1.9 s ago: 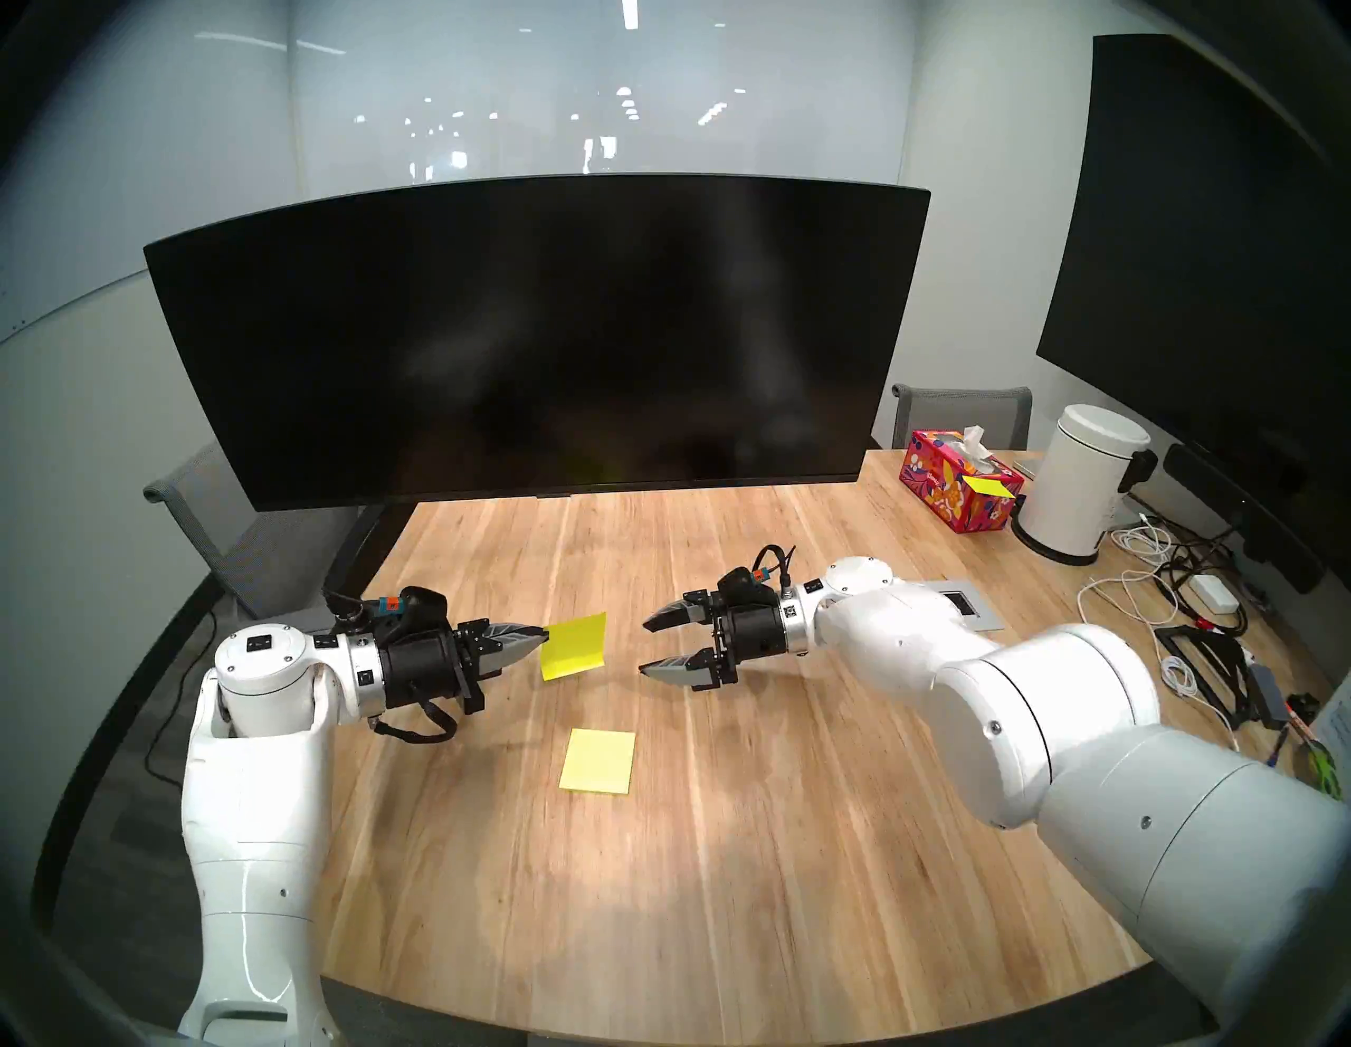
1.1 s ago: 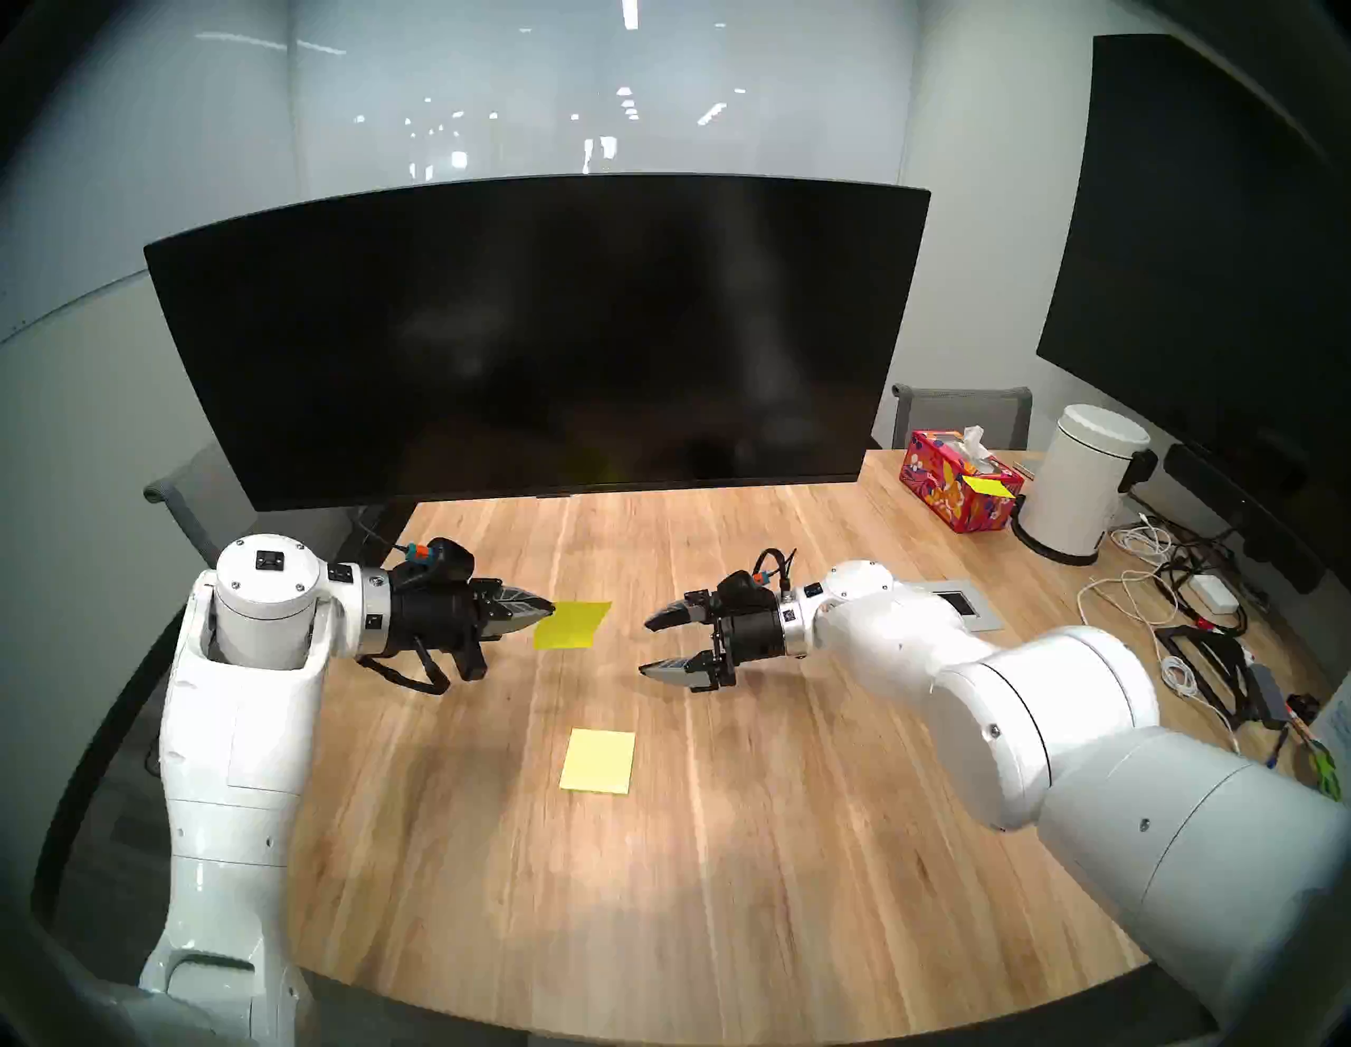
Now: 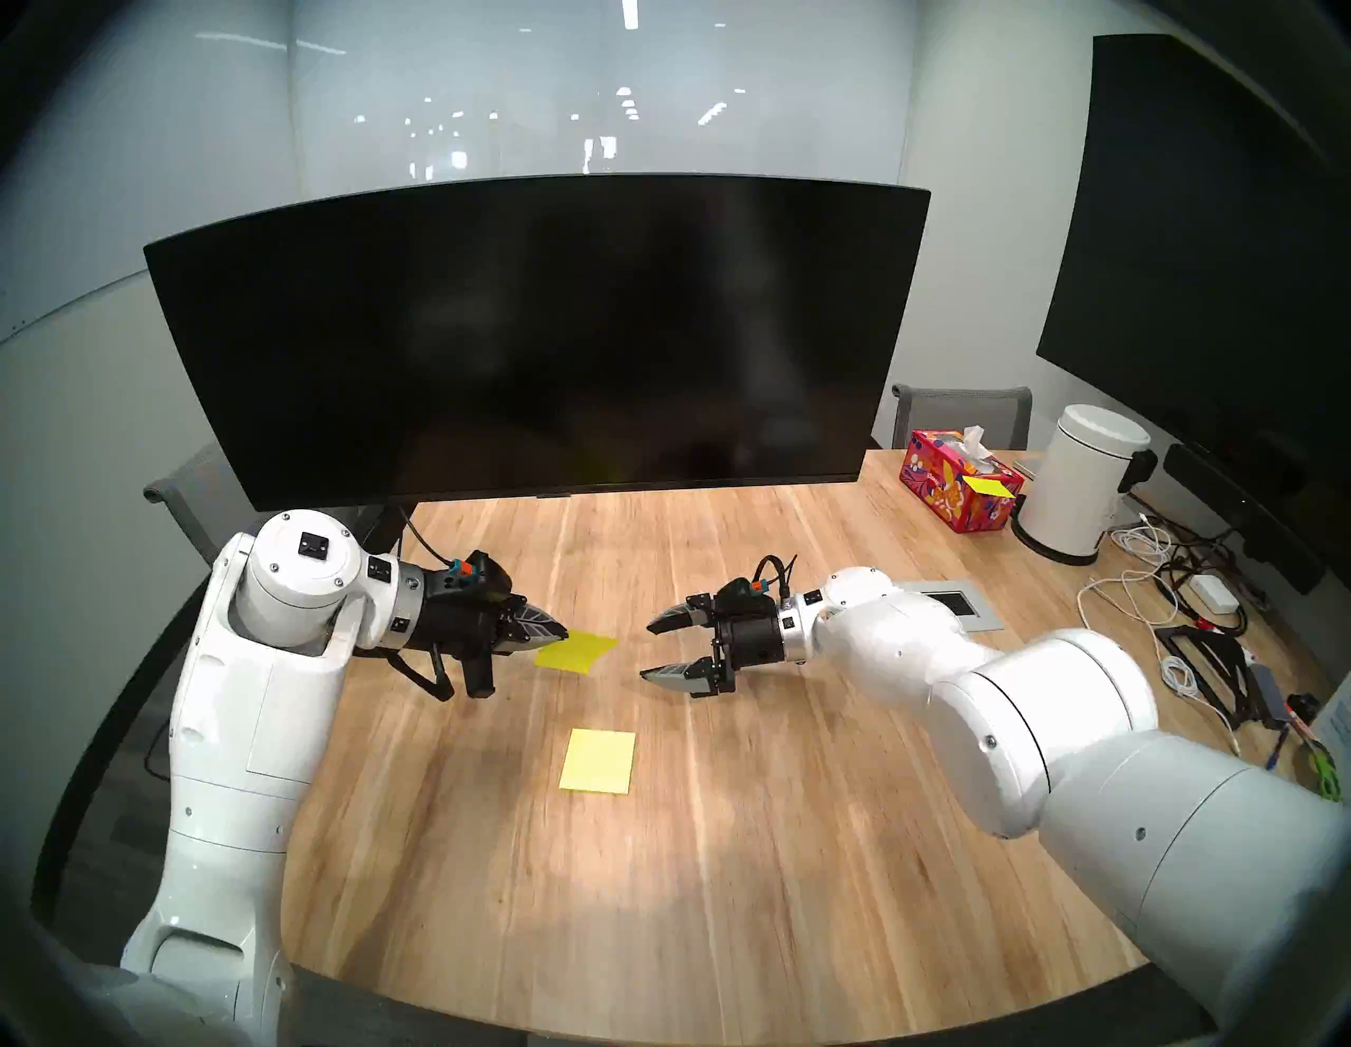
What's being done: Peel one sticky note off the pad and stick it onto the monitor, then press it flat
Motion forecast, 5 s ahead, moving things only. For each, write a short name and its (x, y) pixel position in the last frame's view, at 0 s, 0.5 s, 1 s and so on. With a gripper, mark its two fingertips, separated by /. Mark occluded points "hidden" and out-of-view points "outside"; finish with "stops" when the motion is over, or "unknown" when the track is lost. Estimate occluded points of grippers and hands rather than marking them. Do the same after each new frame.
yellow sticky note: (574, 652) (589, 659) (589, 659) (594, 662) (595, 665) (595, 663) (596, 660) (601, 659) (604, 662) (599, 669) (602, 676)
robot's left gripper: (566, 631)/(567, 634) (583, 637)/(583, 640) (585, 639)/(586, 641) (592, 642)/(592, 644) (595, 647)/(595, 650) (595, 644)/(595, 646) (595, 641)/(596, 643) (598, 636)/(598, 638) (604, 635)/(604, 638) (608, 630)/(608, 632) (605, 612)/(609, 639)
robot's right gripper: (647, 630)/(643, 674) (656, 630)/(651, 675) (653, 627)/(647, 672) (640, 617)/(635, 664) (625, 613)/(623, 662) (615, 626)/(620, 675) (613, 638)/(620, 688) (620, 647)/(628, 697) (620, 650)/(627, 693) (622, 665)/(624, 676) (625, 666)/(625, 668)

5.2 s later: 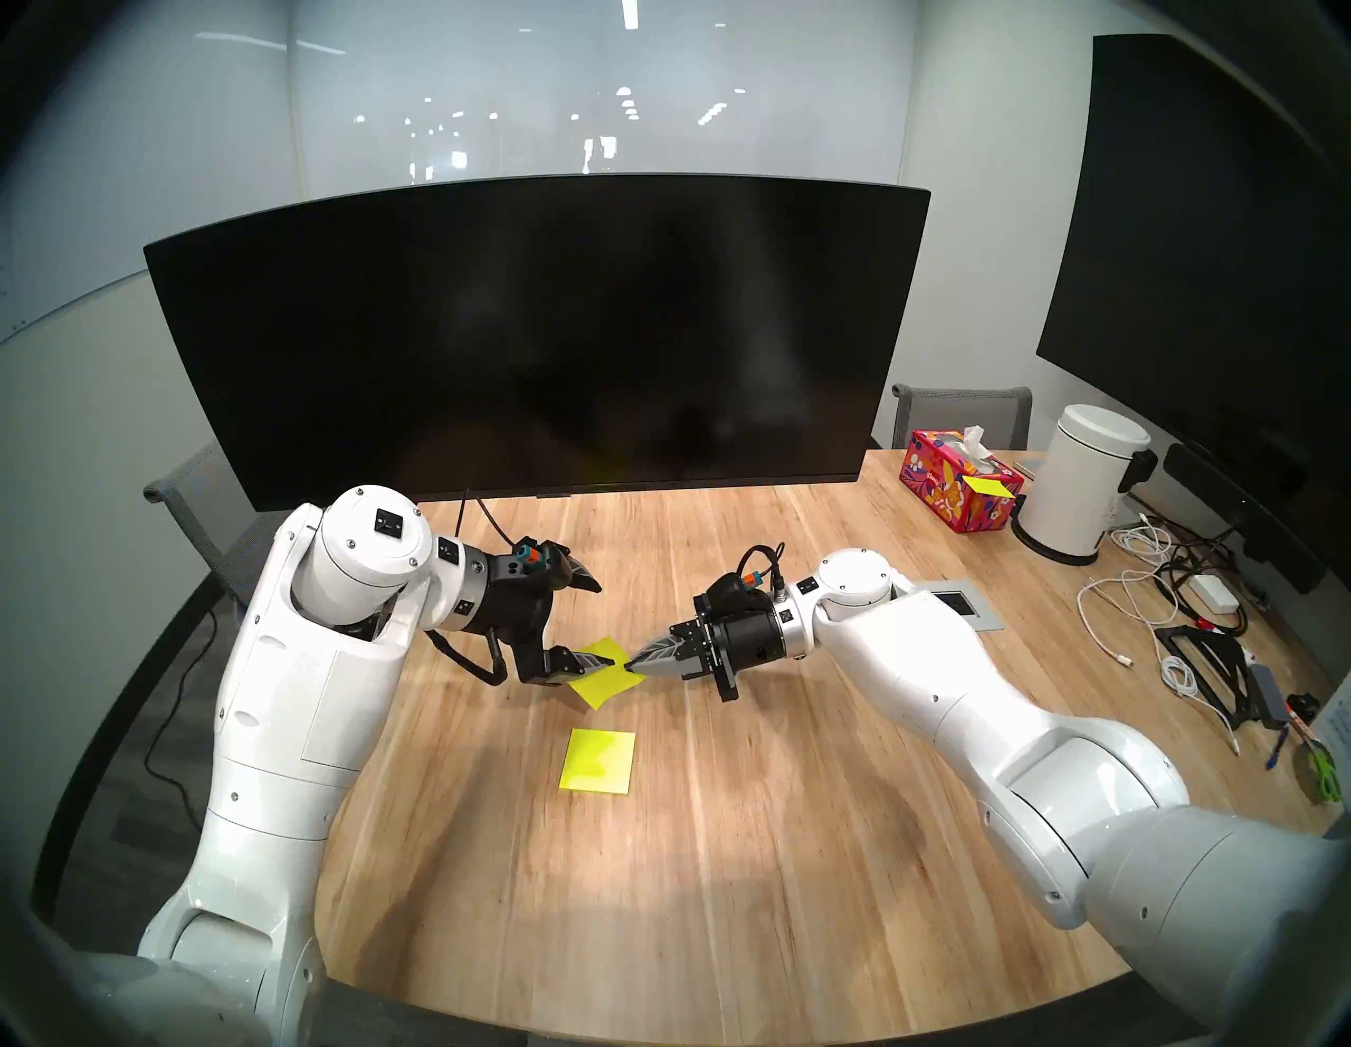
yellow sticky note: (604, 673) (612, 656) (617, 628) (627, 582) (643, 547) (658, 526) (667, 511) (662, 507) (659, 508) (656, 509) (671, 498)
robot's left gripper: (601, 590)/(612, 655) (587, 572)/(603, 634) (550, 572)/(573, 630) (544, 588)/(570, 643) (550, 607)/(578, 660) (570, 631)/(597, 685) (579, 642)/(607, 696) (582, 646)/(616, 689) (596, 643)/(631, 681) (604, 642)/(642, 668) (602, 637)/(639, 658)
robot's right gripper: (628, 666)/(629, 668) (634, 652)/(634, 654) (642, 629)/(642, 631) (651, 584)/(650, 586) (664, 556)/(664, 558) (684, 531)/(683, 532) (688, 521)/(687, 523) (683, 519)/(682, 520) (680, 522)/(679, 523) (680, 522)/(679, 524) (691, 513)/(691, 514)

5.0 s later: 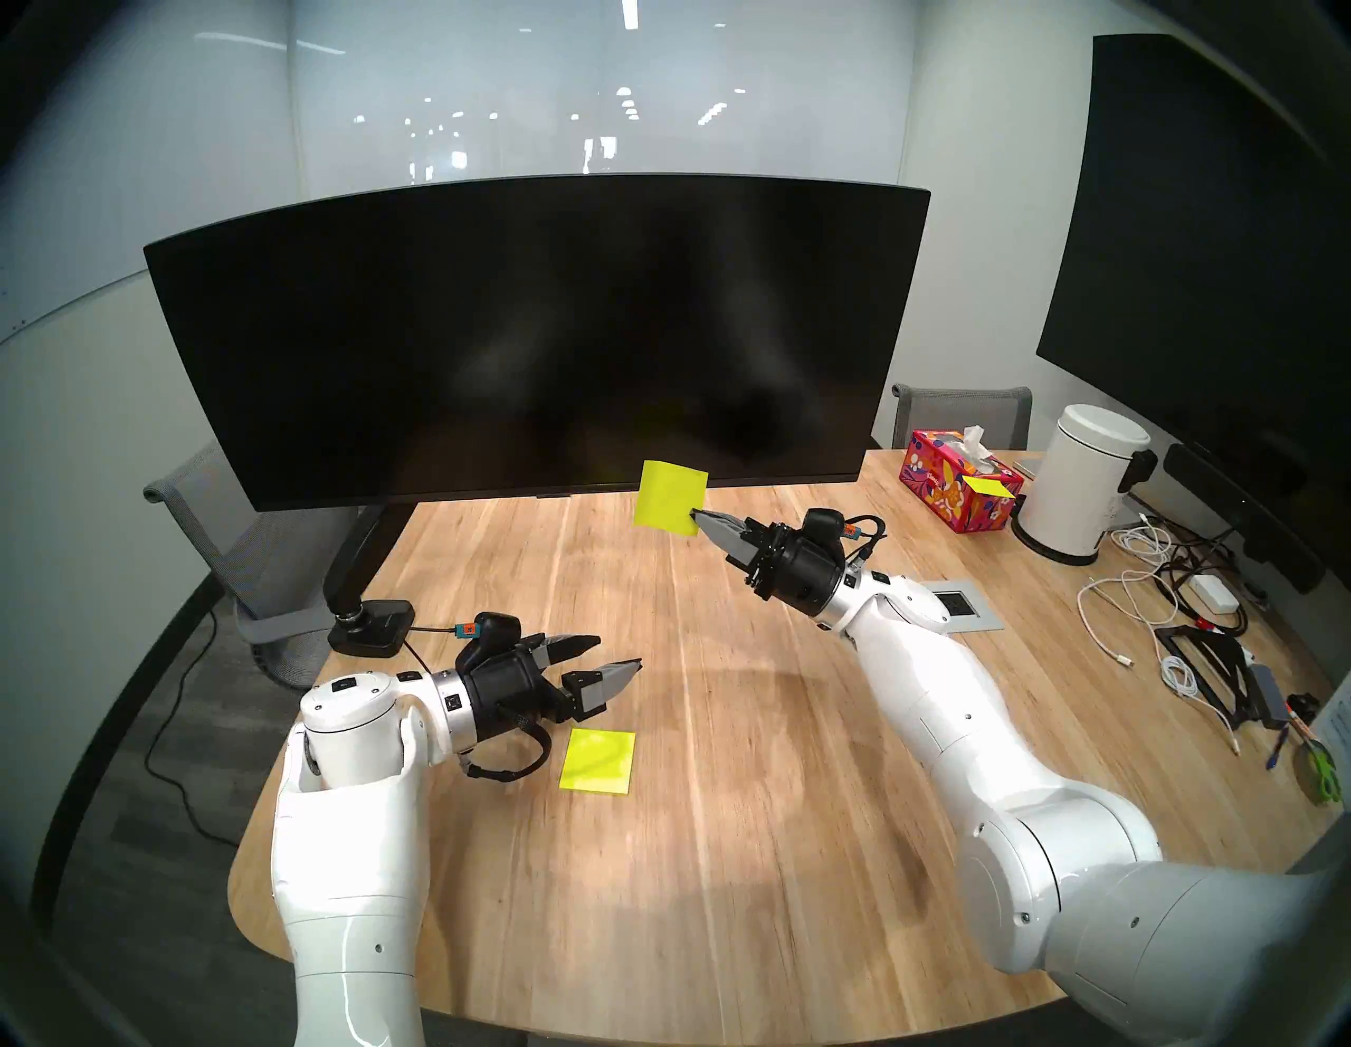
yellow sticky note: (671, 498) (665, 498) (660, 497) (654, 497) (648, 496) (646, 490) (646, 485) (639, 490) (633, 495) stops
robot's left gripper: (602, 637)/(639, 658) (615, 626)/(652, 647) (617, 601)/(655, 616) (622, 585)/(656, 592) (610, 584)/(642, 582) (608, 576)/(638, 571) (612, 560)/(640, 555) stops
robot's right gripper: (691, 513)/(691, 514) (685, 514)/(685, 515) (683, 517)/(682, 518) (680, 513)/(679, 514) (672, 515)/(671, 516) (668, 508)/(668, 509) (666, 505)/(666, 505) (662, 508)/(662, 508) (649, 519)/(649, 519) stops

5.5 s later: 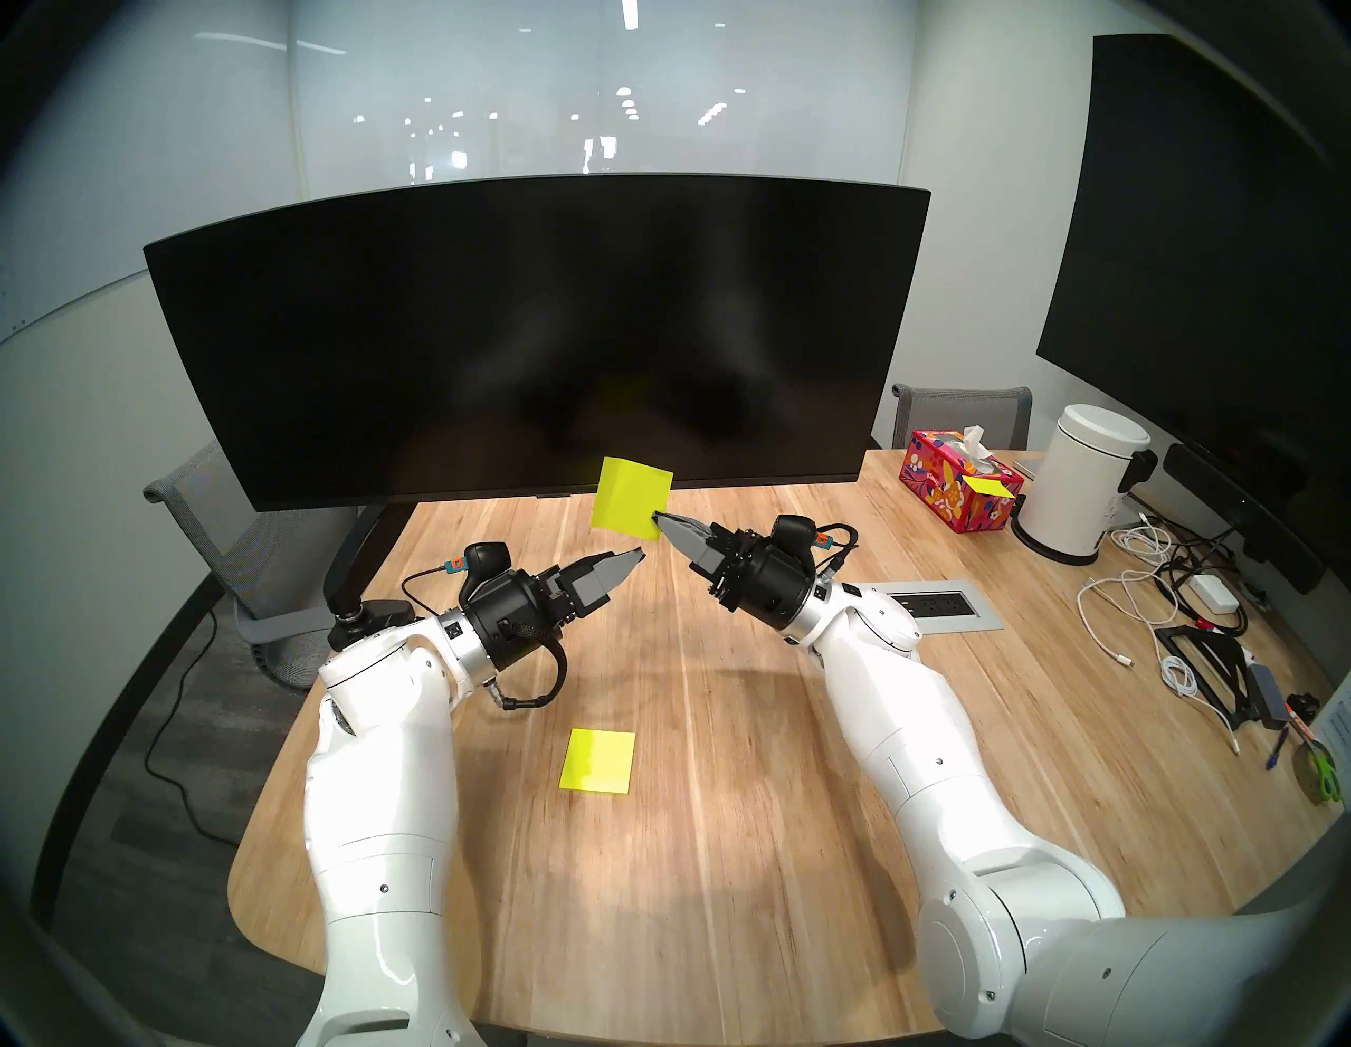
robot's left gripper: (615, 551)/(640, 548) (615, 551)/(640, 548) (624, 555)/(645, 545) (633, 560)/(647, 546) (634, 565)/(649, 553) (636, 558)/(647, 543) (633, 553)/(639, 538) (626, 530)/(623, 516) (633, 521)/(625, 508) stops

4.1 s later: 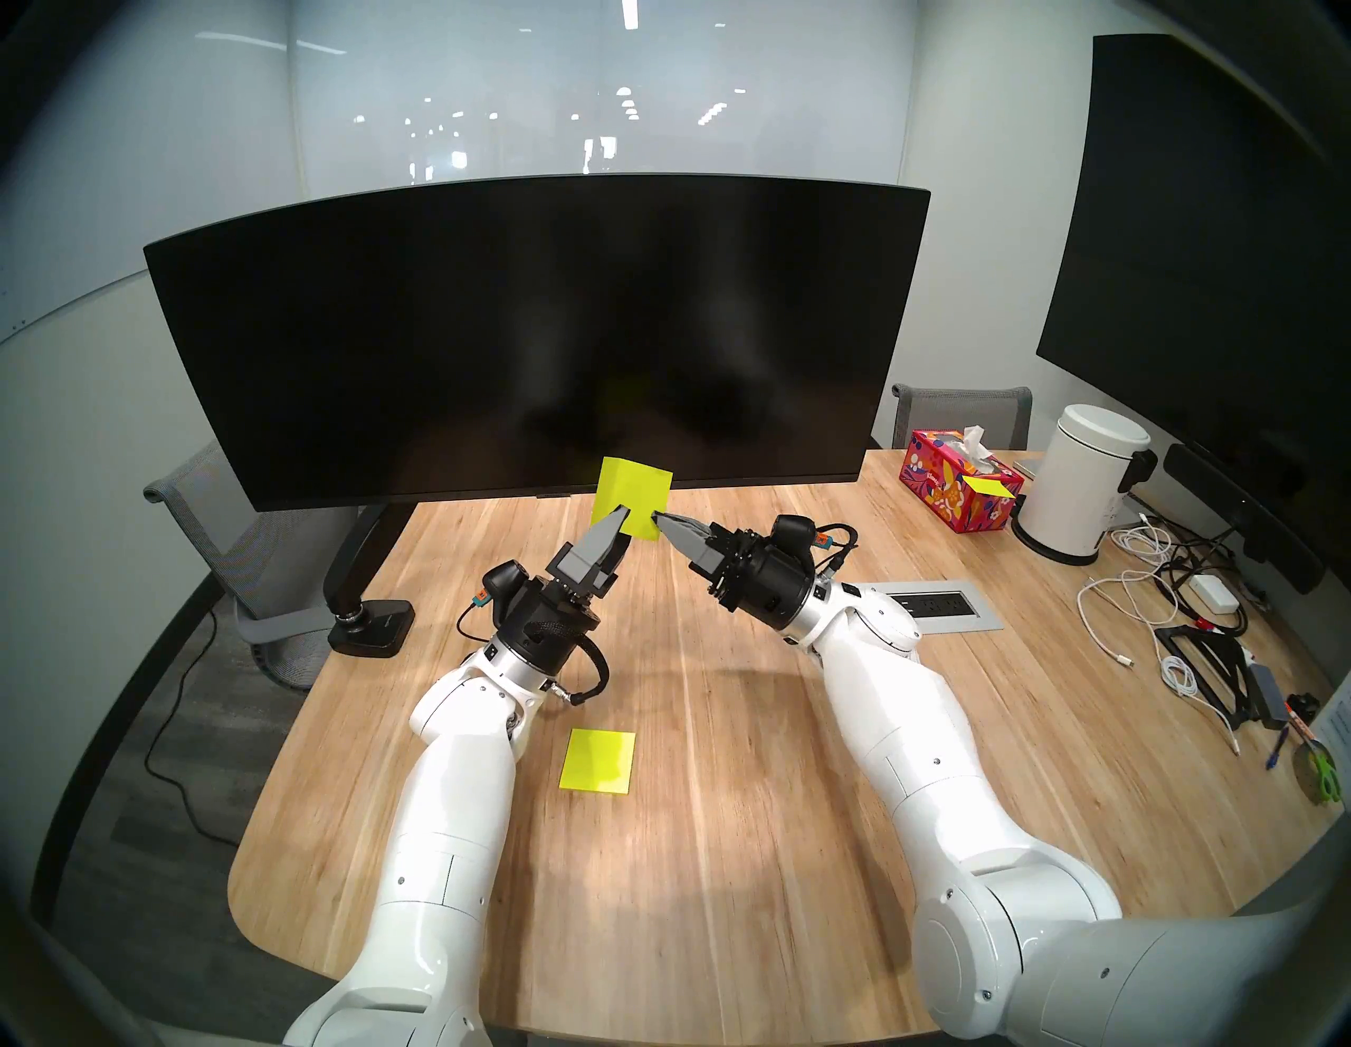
robot's left gripper: (632, 520)/(625, 505) (631, 517)/(624, 503) (635, 517)/(630, 506) (638, 517)/(633, 507) (637, 518)/(633, 511) (634, 517)/(633, 515) (633, 517)/(633, 516) (632, 516)/(632, 516) (624, 500)/(623, 499) (627, 487)/(626, 487) (636, 494)/(637, 494)

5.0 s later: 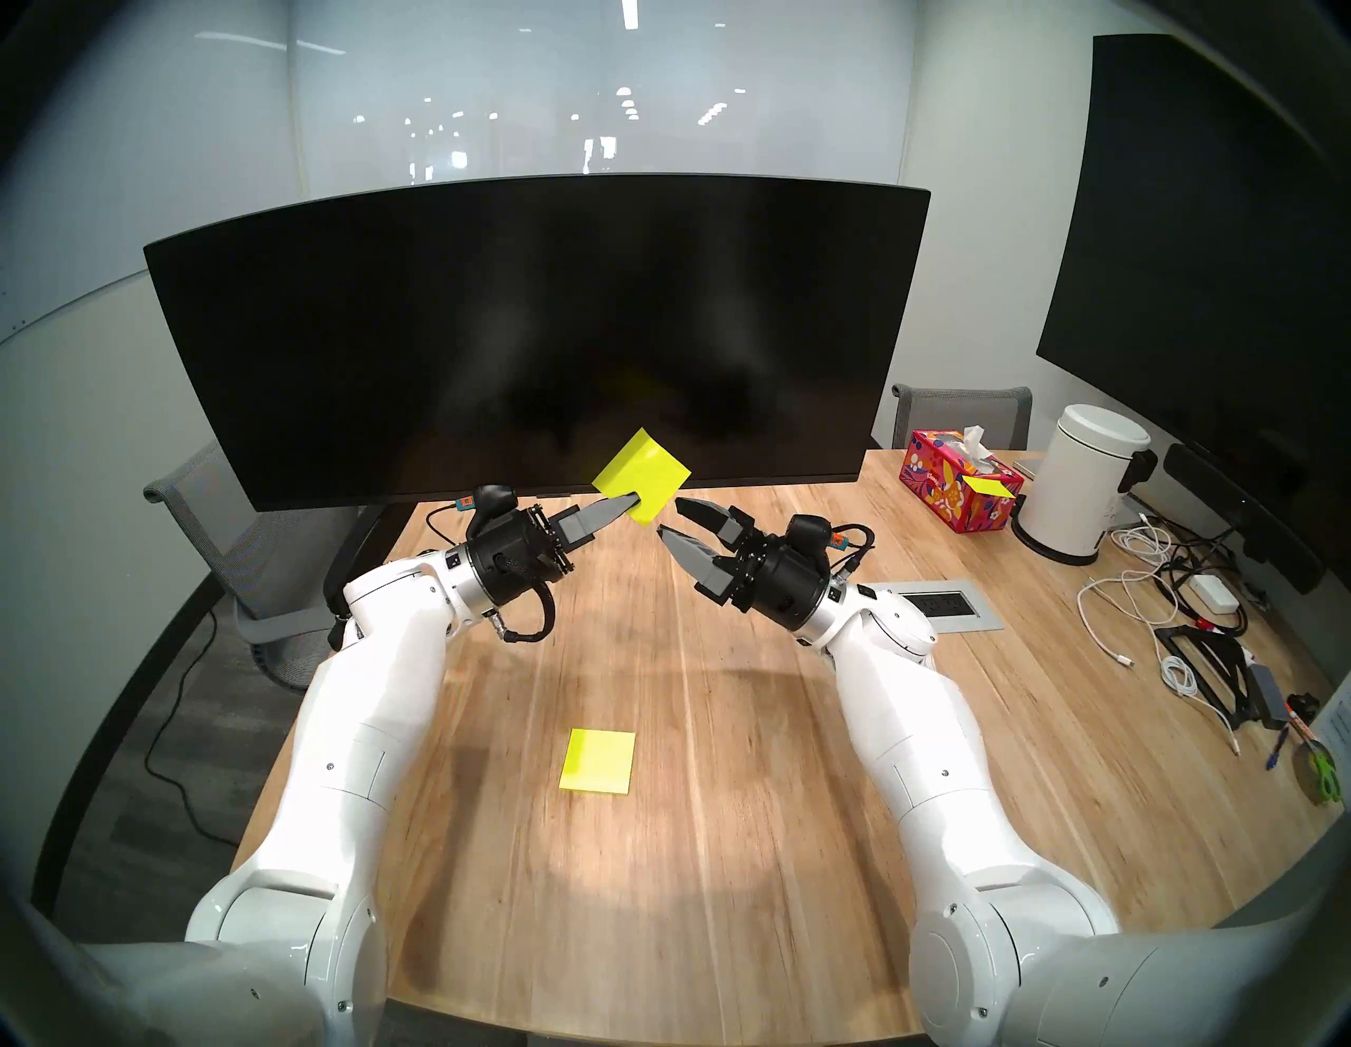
yellow sticky note: (642, 475) (634, 489) (622, 498) (618, 508) (620, 521) (626, 536) (628, 536) (631, 527) (638, 519) (646, 513) (652, 495)
robot's left gripper: (636, 494)/(637, 494) (634, 508)/(634, 508) (607, 509)/(607, 509) (605, 523)/(605, 523) (604, 534)/(604, 534) (620, 549)/(620, 549) (625, 550)/(625, 550) (625, 549)/(628, 562) (611, 560)/(617, 578) (590, 571)/(600, 594) (573, 559)/(588, 580)
robot's right gripper: (674, 501)/(659, 530) (676, 502)/(661, 531) (667, 508)/(653, 536) (666, 517)/(652, 544) (665, 519)/(652, 546) (660, 521)/(648, 546) (652, 533)/(652, 534) (655, 528)/(655, 529) (667, 513)/(666, 514) (666, 512)/(666, 513) (674, 489)/(674, 489)

